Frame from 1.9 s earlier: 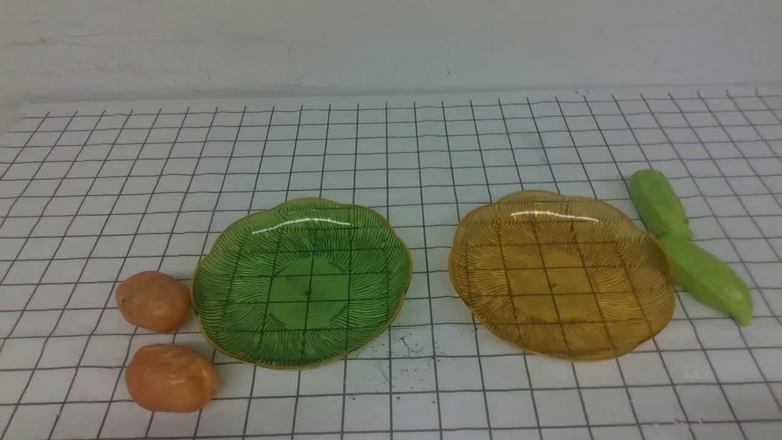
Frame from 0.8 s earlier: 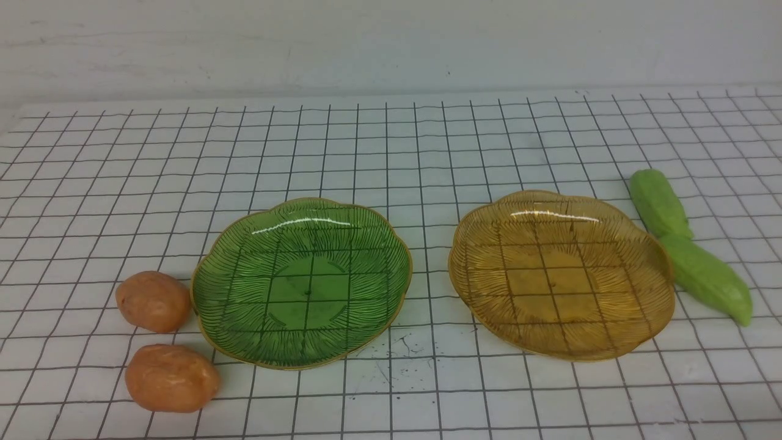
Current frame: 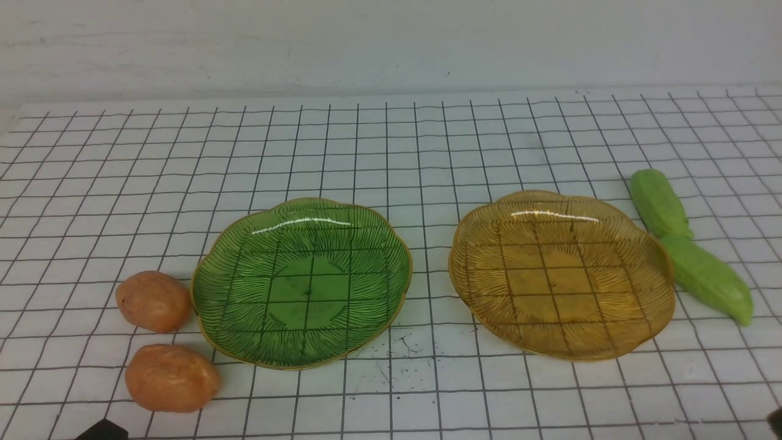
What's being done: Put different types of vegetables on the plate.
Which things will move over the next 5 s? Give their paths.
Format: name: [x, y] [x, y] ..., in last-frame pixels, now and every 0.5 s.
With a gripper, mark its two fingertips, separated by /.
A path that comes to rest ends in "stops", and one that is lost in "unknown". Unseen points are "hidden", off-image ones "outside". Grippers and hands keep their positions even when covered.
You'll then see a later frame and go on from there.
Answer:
green gourd: [706, 277] [706, 277] [706, 277] [706, 277] [706, 277] [723, 280] [709, 192] [609, 225] [554, 246] [561, 248] [561, 248]
robot's left gripper: [116, 432]/[116, 432] [127, 378]/[128, 378] [200, 433]/[200, 433] [200, 436]/[201, 436] [198, 435]/[202, 434] [198, 434]/[202, 434] [197, 434]/[201, 434] [197, 426]/[201, 426] [197, 425]/[201, 425] stops
robot's right gripper: outside outside [744, 305]/[744, 305] [756, 273]/[765, 272] [698, 287]/[760, 269] [725, 302]/[760, 287] [710, 219]/[752, 208] [569, 255]/[610, 248] [600, 210]/[649, 200] [671, 180]/[676, 179] [640, 189]/[690, 183]

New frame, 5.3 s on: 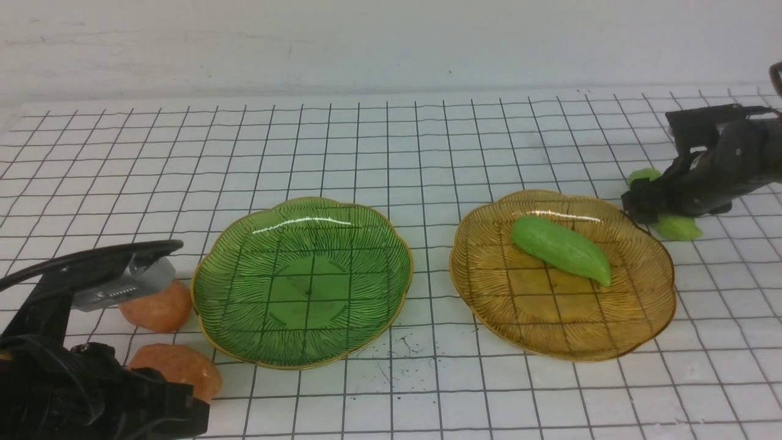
brown potato: [172, 378] [172, 378] [172, 378] [172, 378] [172, 378] [172, 378] [173, 375] [185, 343] [199, 303] [213, 264] [286, 251]
green gourd: [662, 204] [627, 242] [591, 279] [572, 303] [566, 315] stops
robot's left gripper: [196, 419]/[200, 419] [193, 421]/[197, 420] [174, 421]/[188, 421] [146, 392]/[195, 391] [105, 400]/[168, 370] [132, 384]/[172, 330] [149, 401]/[184, 348] [152, 402]/[185, 355] [74, 393]/[134, 361] [175, 254]/[228, 243] [302, 239]/[345, 251]
robot's right gripper: [637, 214]/[682, 207] [681, 179]/[716, 175] [566, 281]/[596, 279] [559, 310]/[617, 297] [565, 275]/[625, 265] [569, 275]/[624, 265] [570, 275]/[623, 265] [569, 275]/[623, 265] [568, 275]/[621, 266] [570, 264]/[608, 257] [689, 289]/[689, 289]

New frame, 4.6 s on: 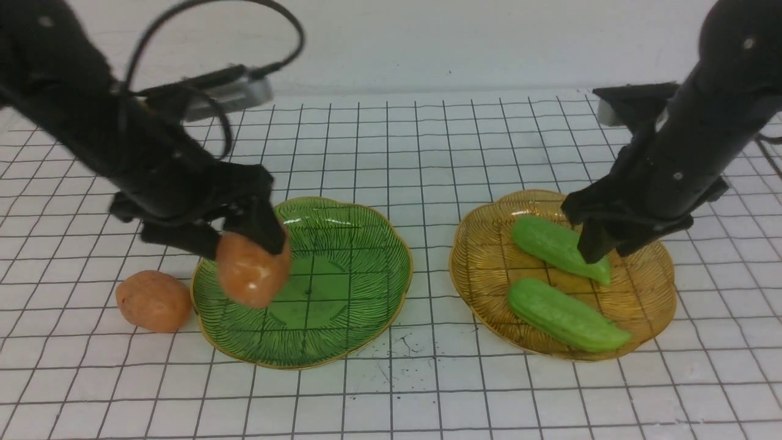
brown potato: [253, 262] [294, 249] [326, 242] [316, 262] [307, 276] [304, 271] [302, 266] [298, 259] stops
brown potato: [154, 301] [154, 301] [154, 301] [154, 301] [153, 299] [147, 292] [141, 285] [154, 259] [241, 227] [293, 286] [318, 300]
robot's left gripper: [226, 252]/[275, 247] [303, 236]/[345, 249] [304, 200]/[351, 215] [263, 192]/[295, 206] [109, 247]/[112, 246] [77, 275]/[135, 248] [112, 316]/[170, 293] [109, 265]/[163, 252] [243, 226]/[291, 232] [265, 265]/[316, 280] [269, 243]/[318, 257]
robot's right gripper: [590, 254]/[617, 248] [701, 288]/[702, 288] [703, 289]/[704, 289] [703, 289]/[704, 289] [696, 291]/[697, 290] [696, 291]/[696, 291] [696, 291]/[696, 291] [691, 291]/[691, 291] [687, 291]/[687, 291] outside outside

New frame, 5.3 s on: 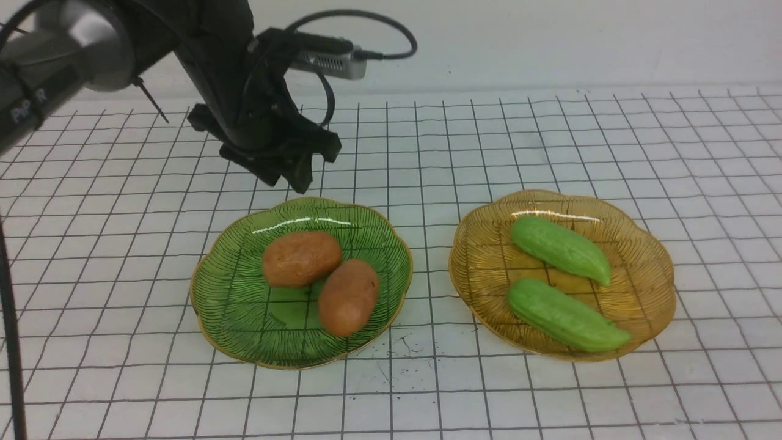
robot's left gripper: [278, 181]/[303, 189] [286, 161]/[286, 161] [282, 161]/[282, 161] [278, 154]/[278, 154] [245, 120]/[245, 120] [145, 138]/[145, 138] [107, 326]/[107, 326] [132, 354]/[132, 354] [90, 383]/[90, 383] outside outside

